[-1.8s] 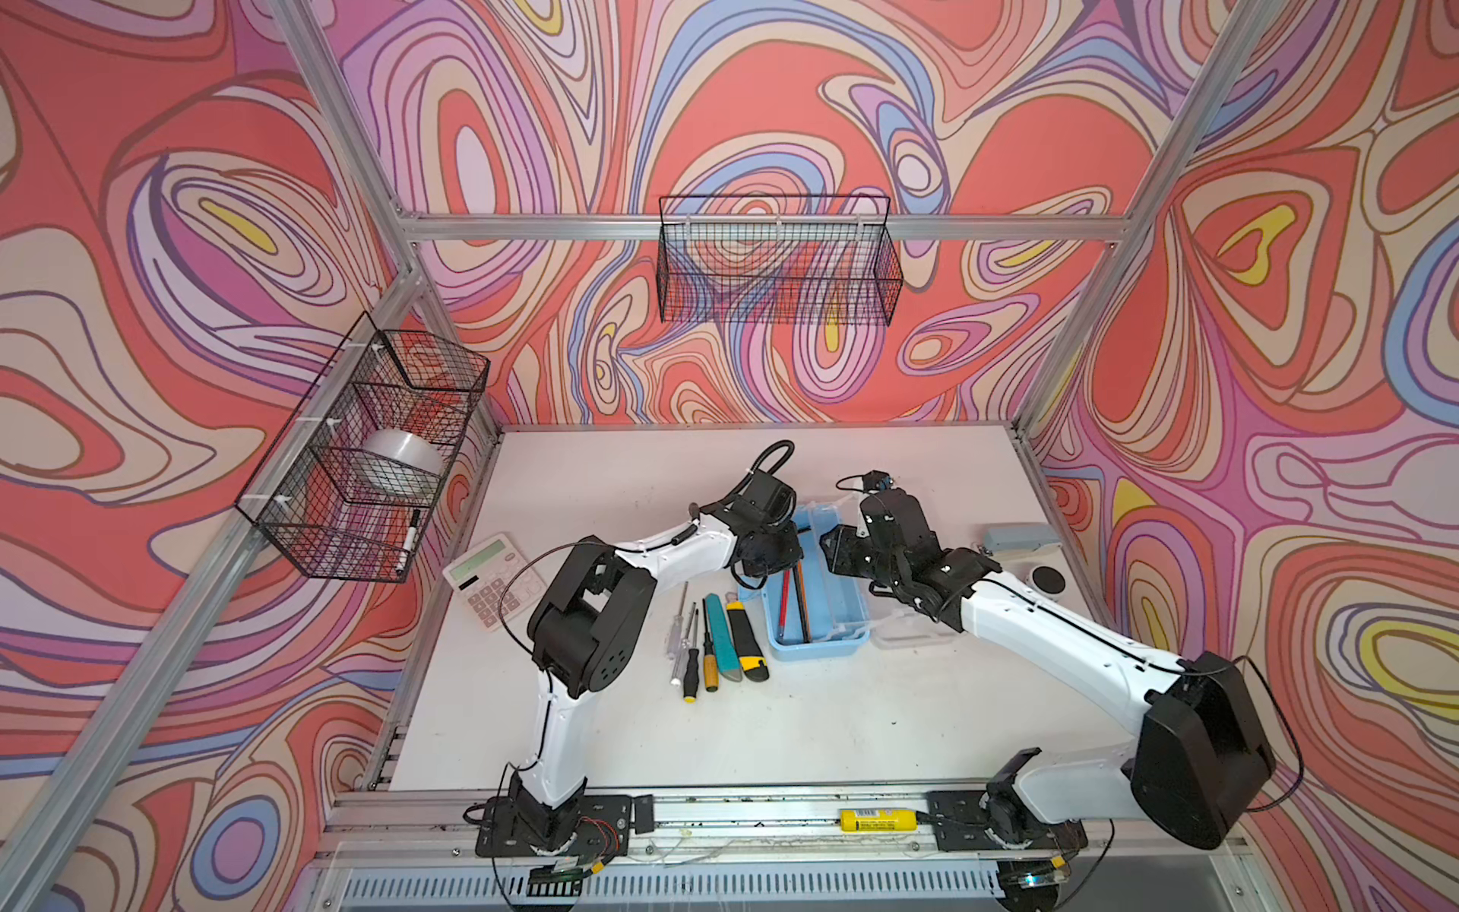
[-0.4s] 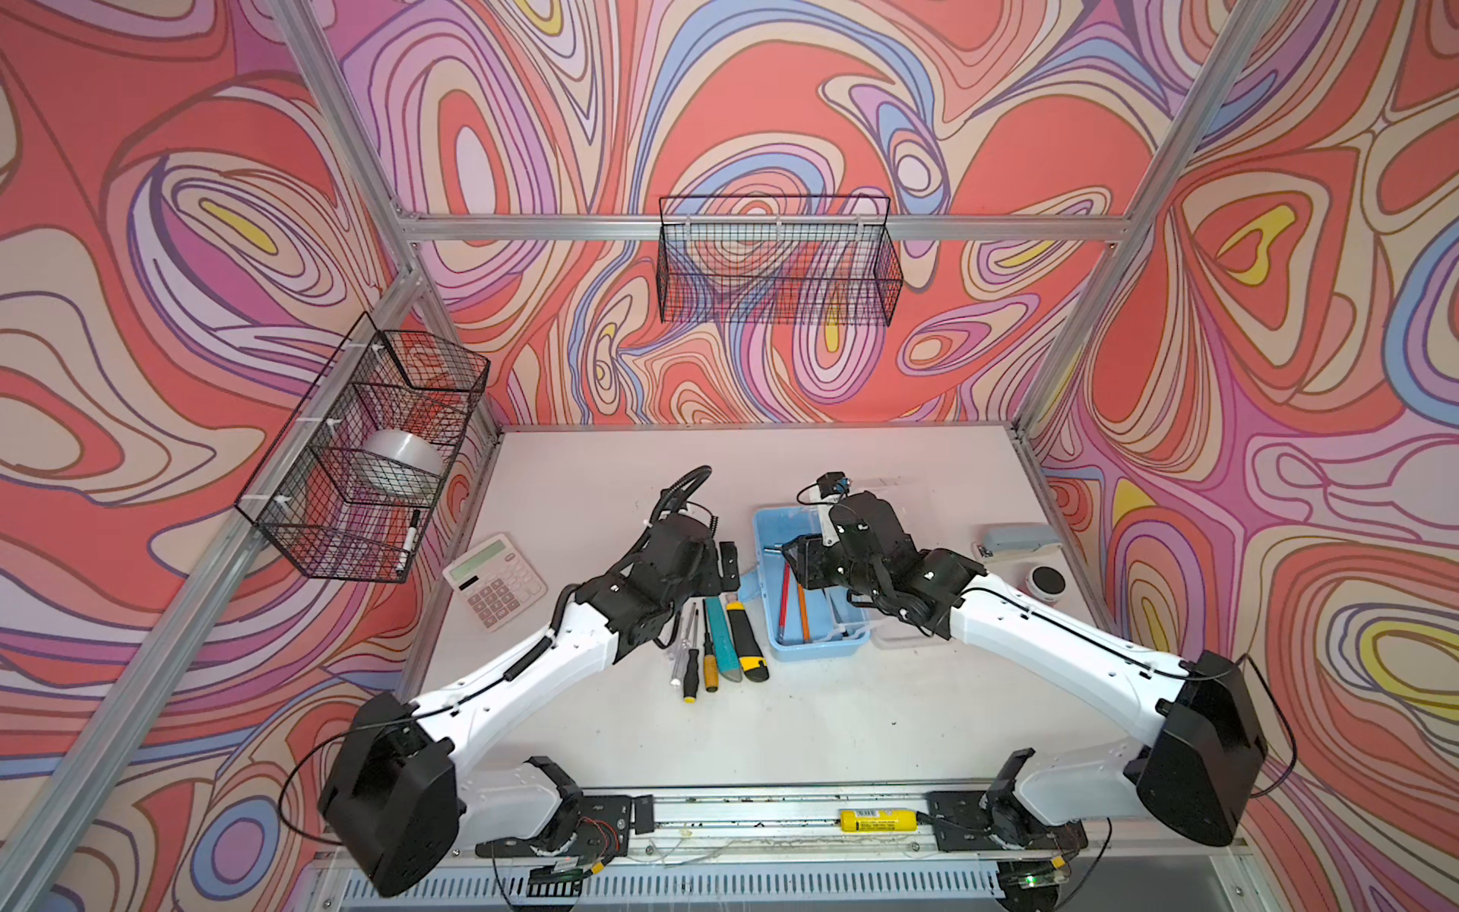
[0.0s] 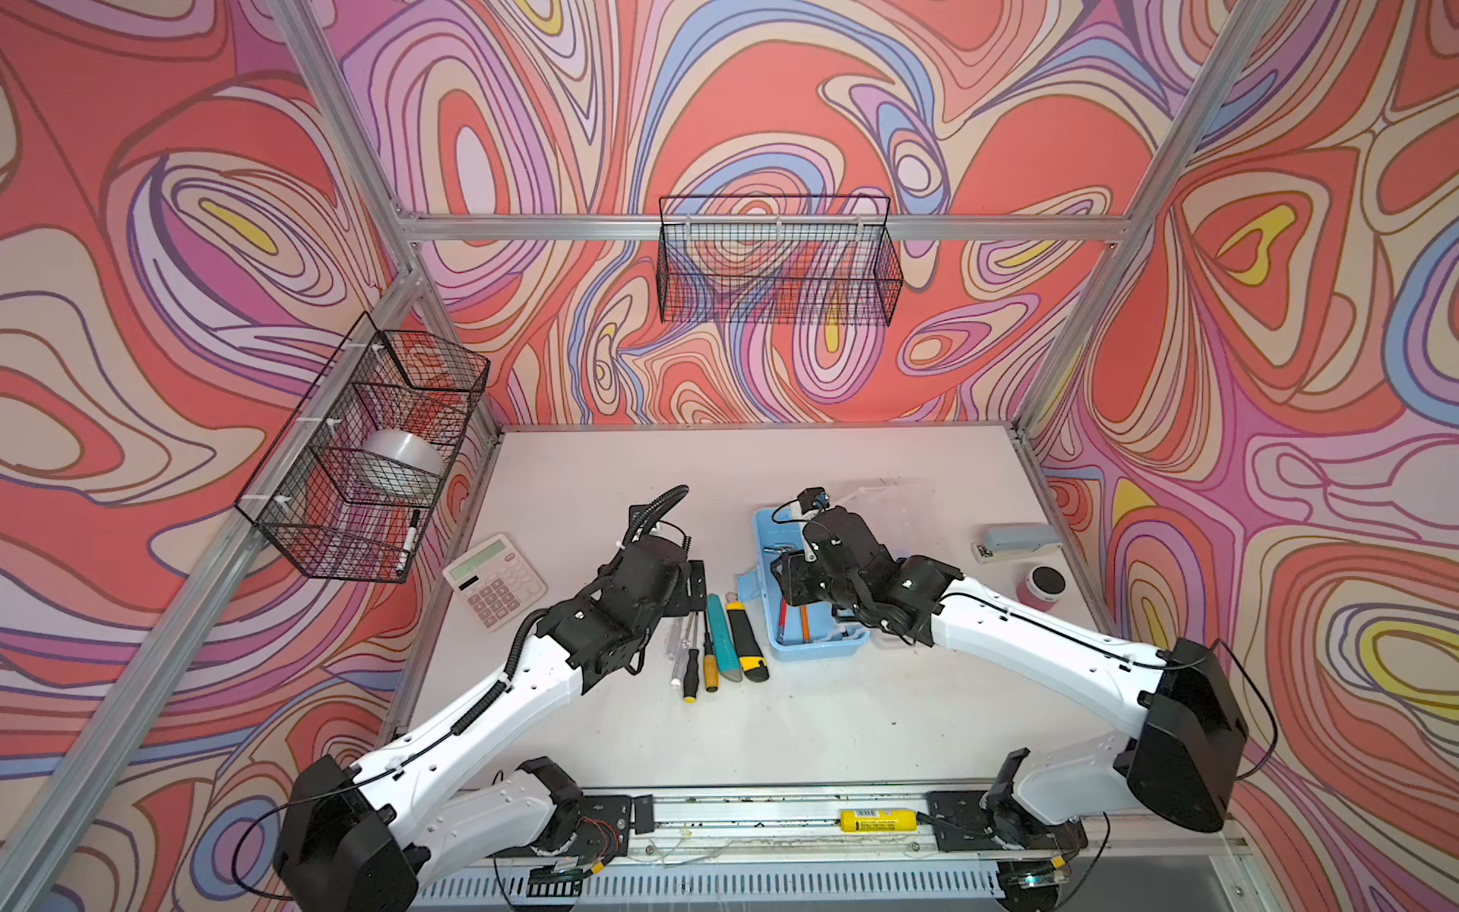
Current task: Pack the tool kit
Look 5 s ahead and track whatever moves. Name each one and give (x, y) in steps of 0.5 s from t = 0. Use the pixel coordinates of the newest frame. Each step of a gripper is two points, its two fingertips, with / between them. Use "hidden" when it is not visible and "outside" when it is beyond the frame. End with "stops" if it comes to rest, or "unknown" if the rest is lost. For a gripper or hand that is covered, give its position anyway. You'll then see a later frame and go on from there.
robot's left gripper: (636, 569)/(697, 567) (644, 604)/(692, 603) (629, 624)/(671, 613) (638, 619)/(678, 608) (624, 630)/(663, 614) (626, 635)/(665, 619) (629, 634)/(667, 618) (630, 633)/(668, 618) (627, 629)/(665, 613) (634, 623)/(671, 607) (640, 611)/(676, 596)
robot's right gripper: (772, 566)/(793, 563) (757, 593)/(779, 588) (721, 636)/(741, 629) (721, 647)/(740, 641) (712, 650)/(730, 644) (713, 648)/(730, 643) (709, 641)/(724, 636) (712, 641)/(726, 636) (723, 612)/(738, 607) (837, 548)/(854, 546) (846, 561)/(862, 559)

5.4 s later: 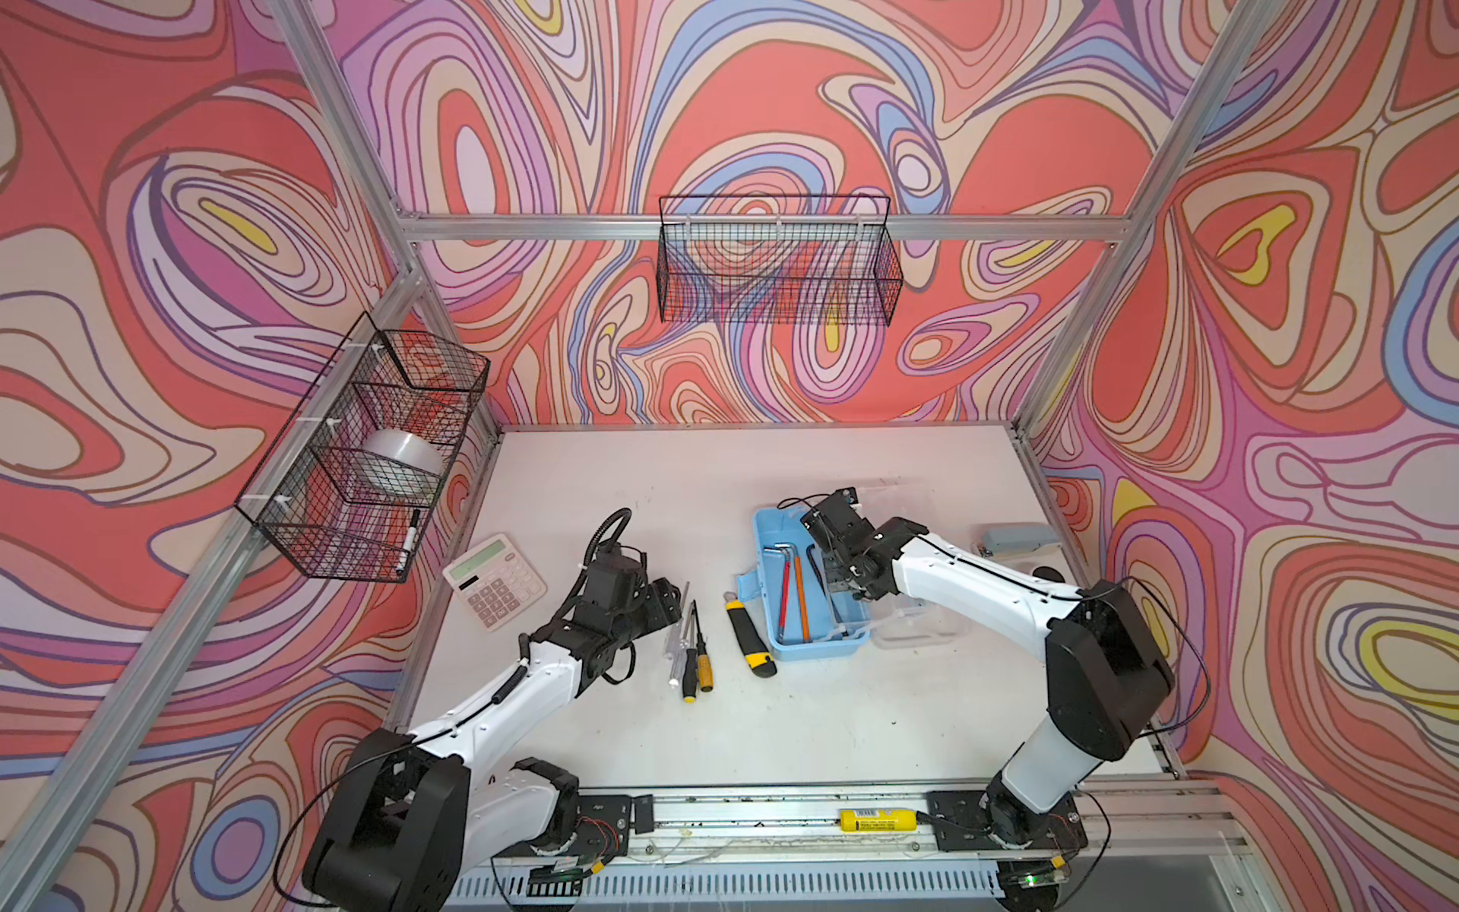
robot's left gripper: (639, 608)/(677, 593) (638, 608)/(677, 592) (622, 606)/(662, 587) (599, 619)/(637, 594) (605, 627)/(642, 603) stops
robot's right gripper: (848, 565)/(866, 563) (833, 537)/(858, 534) (744, 569)/(769, 561) (709, 618)/(736, 607) (728, 628)/(754, 618) (724, 628)/(750, 618) (721, 625)/(746, 616) (725, 624)/(750, 615) (711, 628)/(733, 623) (722, 639)/(746, 633) (725, 644)/(744, 639)

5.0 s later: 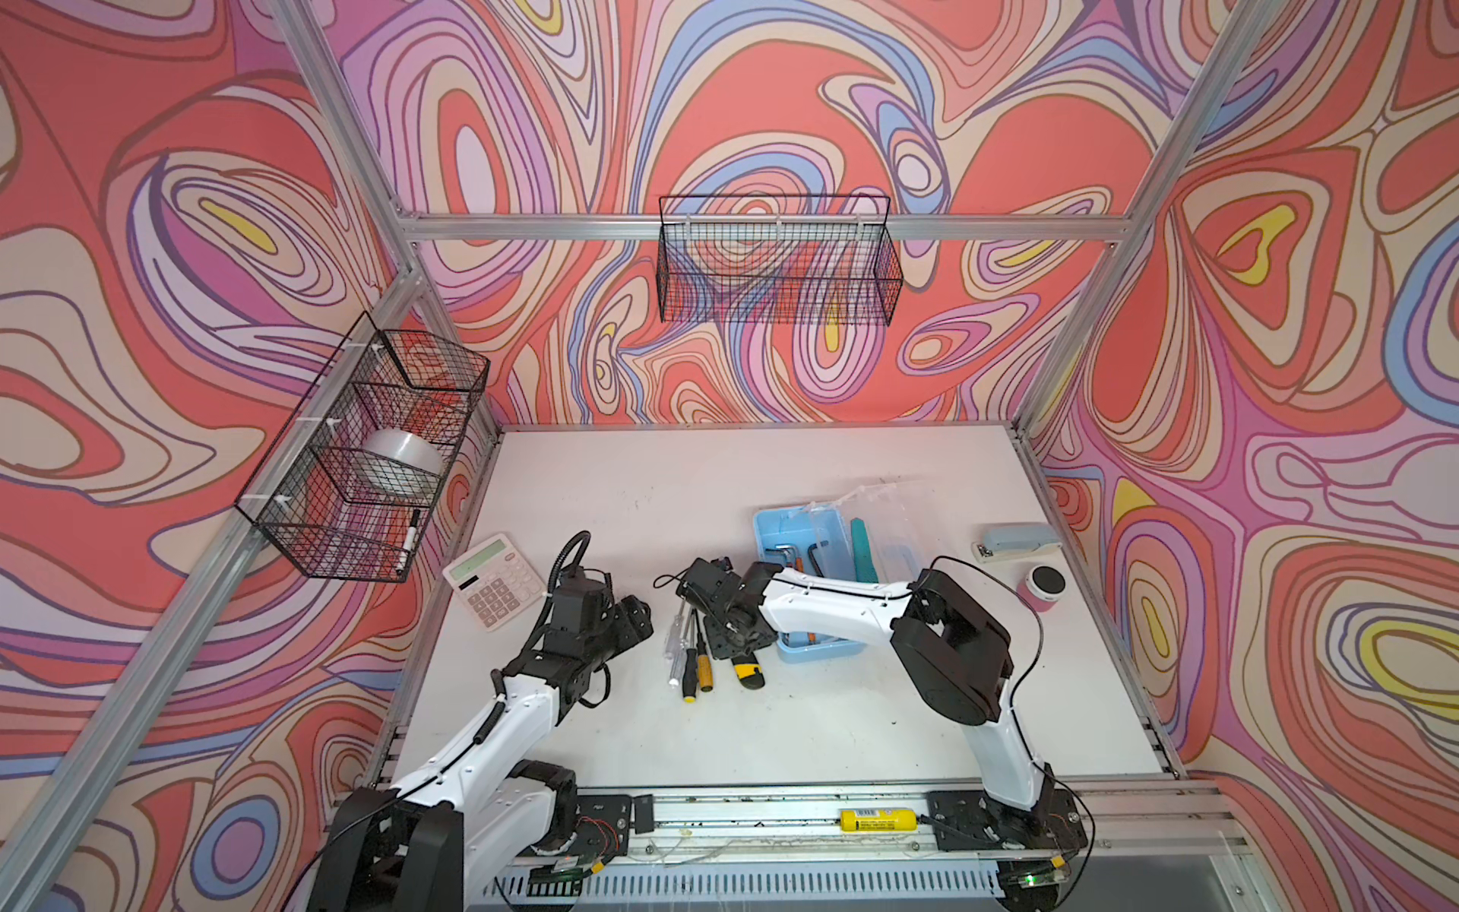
yellow and black utility knife: (739, 648) (739, 650) (736, 611) (788, 585) (839, 559) stops
robot's left gripper: (608, 630)/(646, 609) (608, 630)/(646, 608) (606, 624)/(644, 602) (609, 626)/(646, 605) (609, 624)/(647, 603) (610, 626)/(649, 605) (637, 601)/(678, 589) (636, 614)/(675, 606) (637, 639)/(672, 630) stops
robot's right gripper: (725, 644)/(744, 639) (723, 646)/(739, 641) (723, 603)/(740, 597) (835, 532)/(853, 530) (825, 549)/(842, 547) (818, 550)/(845, 548) (772, 529)/(801, 523) (717, 601)/(736, 596) (706, 643)/(725, 637) (702, 660)/(722, 653) (697, 668)/(716, 660)

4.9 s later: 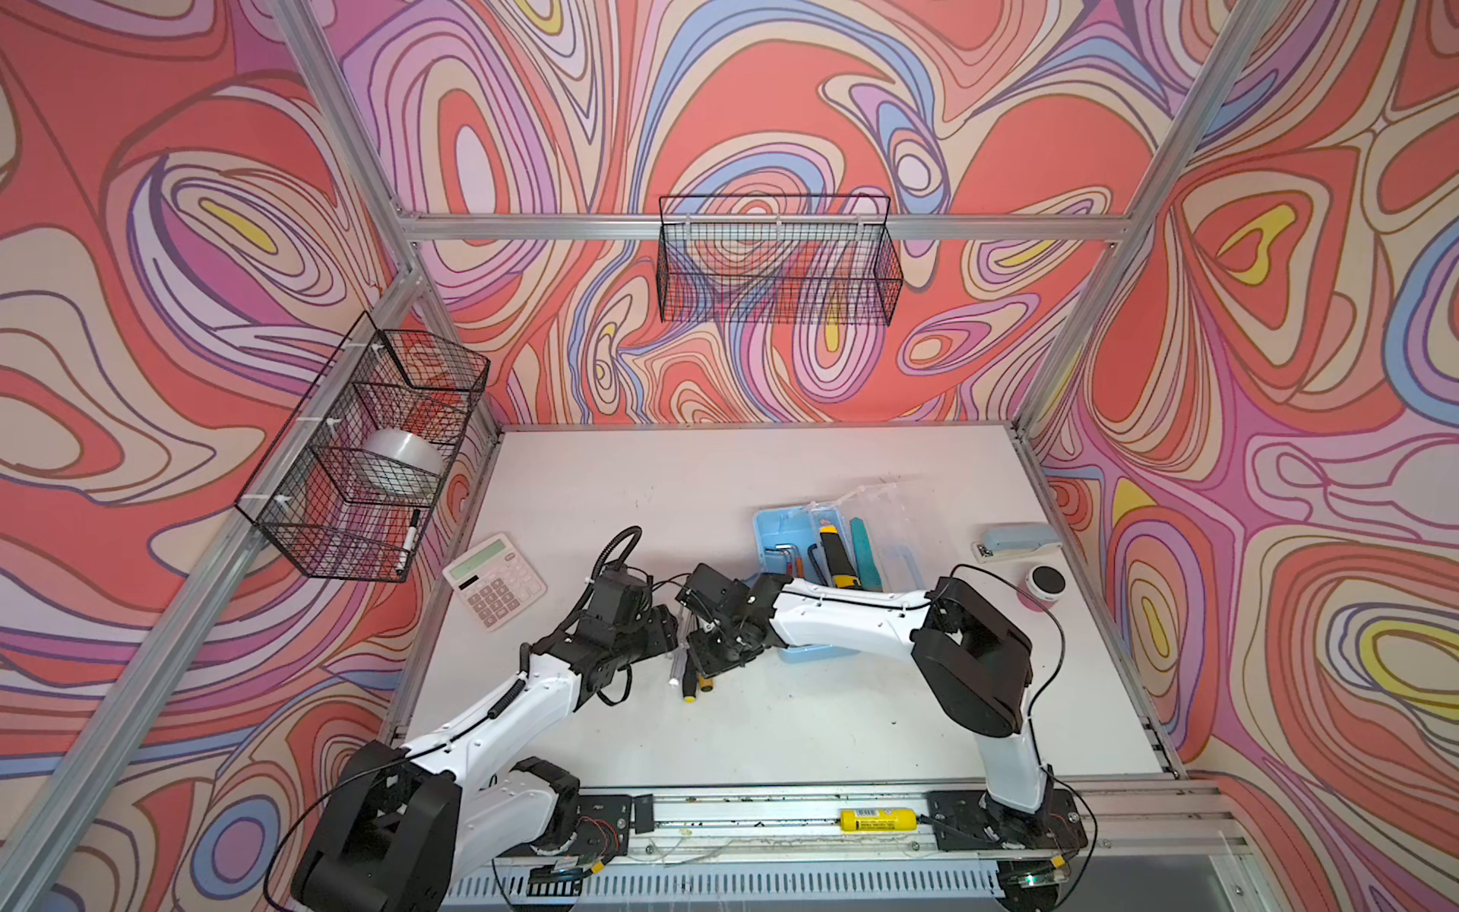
robot's right gripper: (696, 666)/(715, 659) (699, 665)/(717, 657) (707, 662)/(720, 656) (720, 659)/(728, 655) (786, 563)/(796, 561) (904, 551)/(914, 550) (895, 563)/(905, 562) (887, 553)/(908, 552) (824, 535)/(838, 534) (821, 541)/(834, 540) (817, 547)/(829, 547)

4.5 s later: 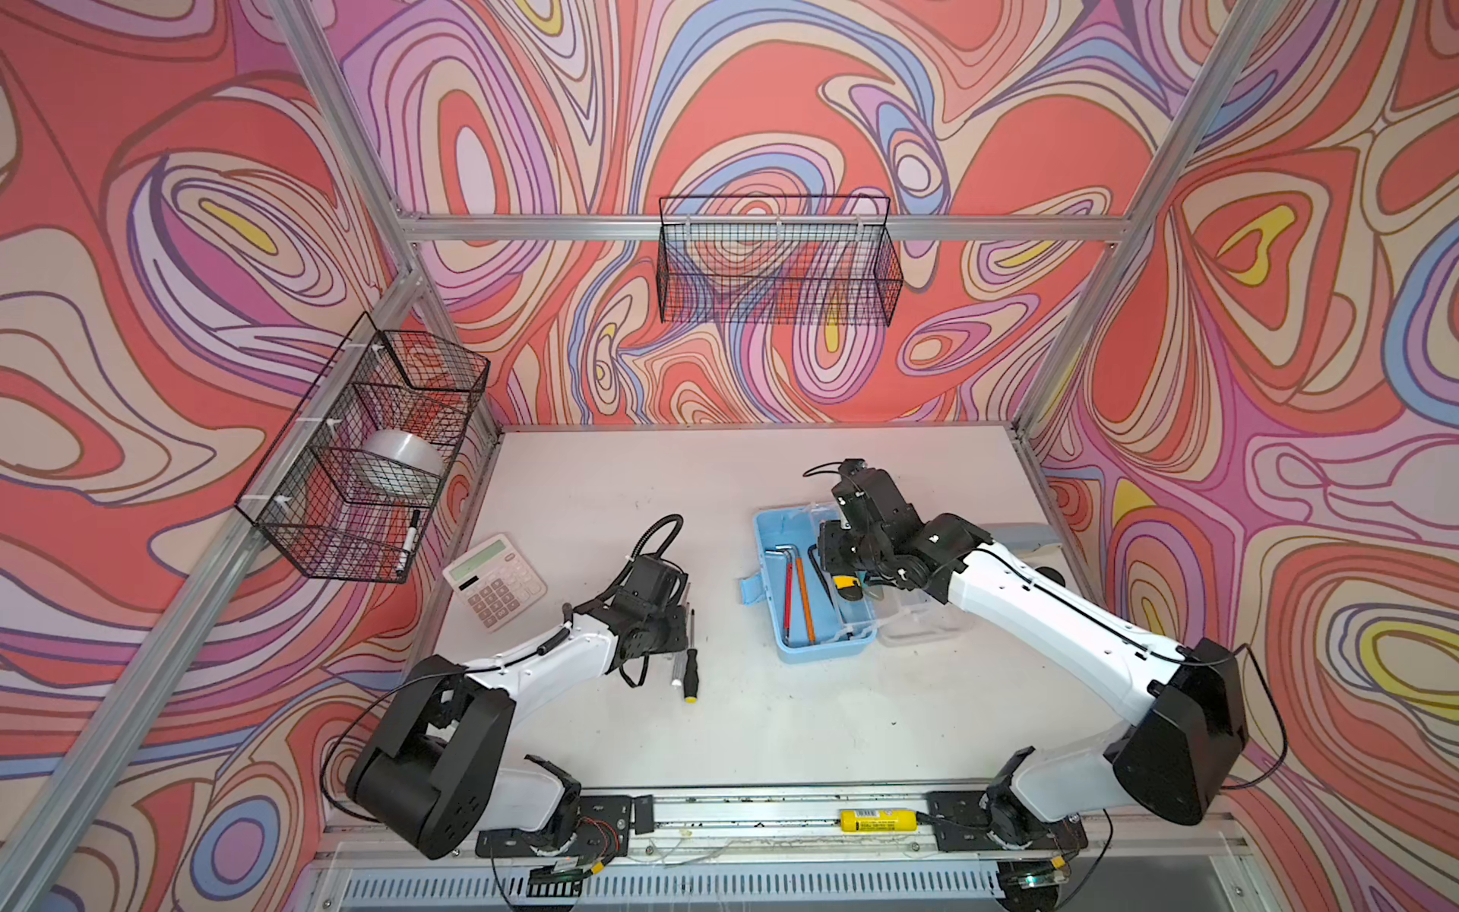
clear-handled screwdriver: hidden hidden (675, 625) (675, 625) (675, 621) hidden (780, 543) hidden hidden hidden hidden
robot's left gripper: (662, 630)/(682, 628) (667, 628)/(679, 627) (667, 622)/(682, 620) (669, 619)/(678, 618) (663, 619)/(670, 618) (663, 587)/(668, 586) (757, 556)/(762, 555) (869, 530)/(874, 528) (898, 539)/(903, 537) (894, 541)/(910, 536) (842, 540)/(861, 537)
robot's right gripper: (821, 541)/(834, 540) (817, 547)/(829, 547) (816, 547)/(828, 547) (817, 549)/(830, 549) (819, 550)/(832, 550) (828, 535)/(842, 535) (861, 514)/(877, 516) (899, 500)/(917, 504) (906, 502)/(925, 505) (905, 510)/(924, 513) (884, 512)/(899, 514)

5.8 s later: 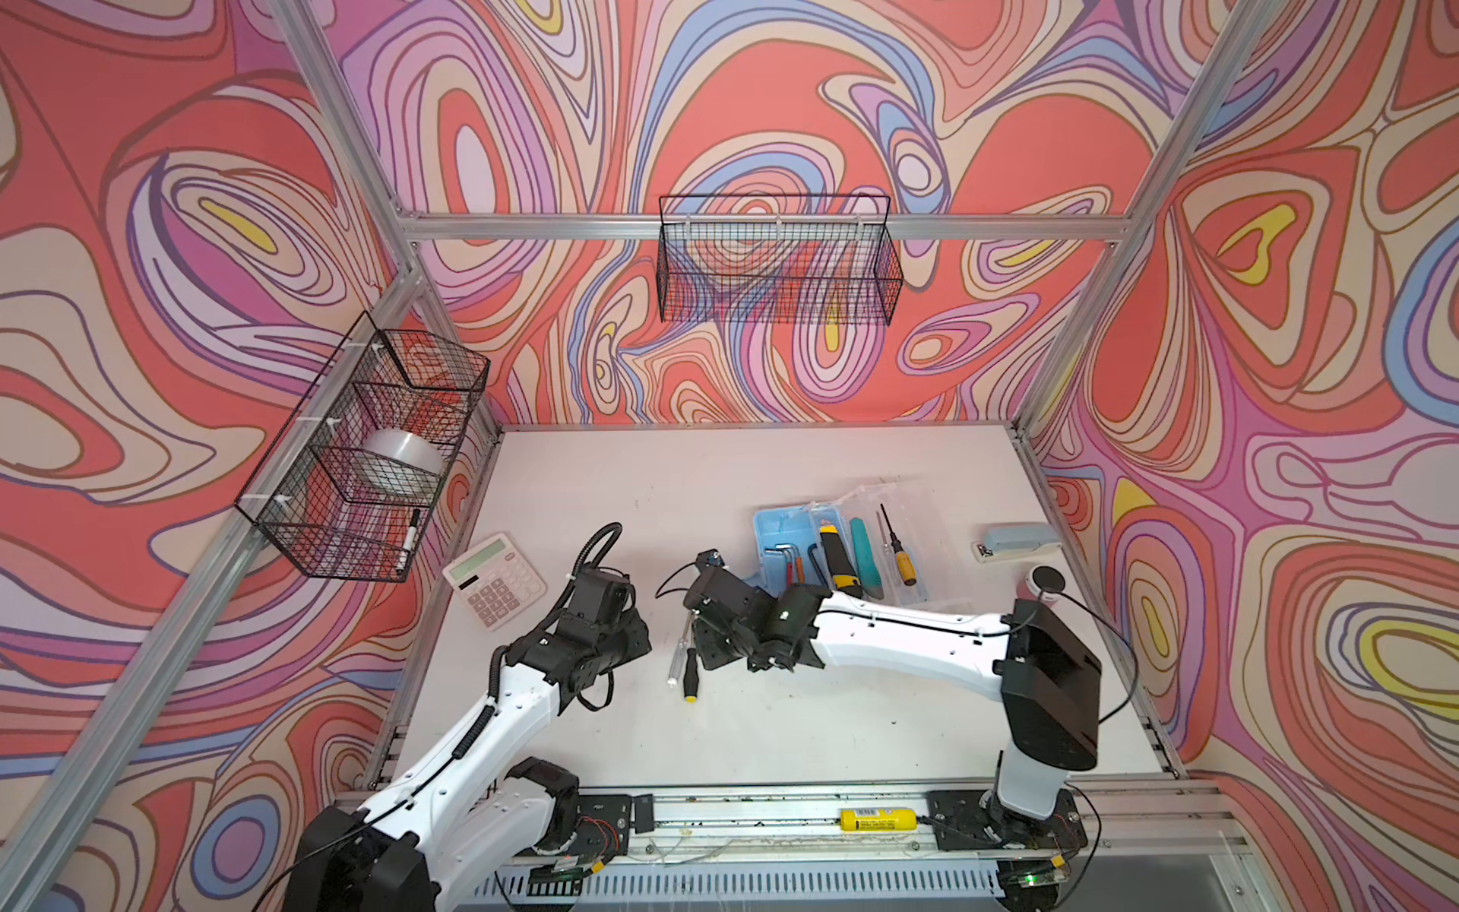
black screwdriver with yellow end: (691, 659) (691, 659) (691, 659) (691, 659) (692, 658) (693, 657) hidden hidden (919, 563) stops
robot's right gripper: (700, 637)/(718, 630) (688, 669)/(706, 660) (684, 680)/(701, 671) (677, 683)/(694, 675) (678, 682)/(692, 675) (696, 674)/(707, 669) (745, 597)/(755, 593) (915, 534)/(928, 532) (928, 547)/(940, 545) stops

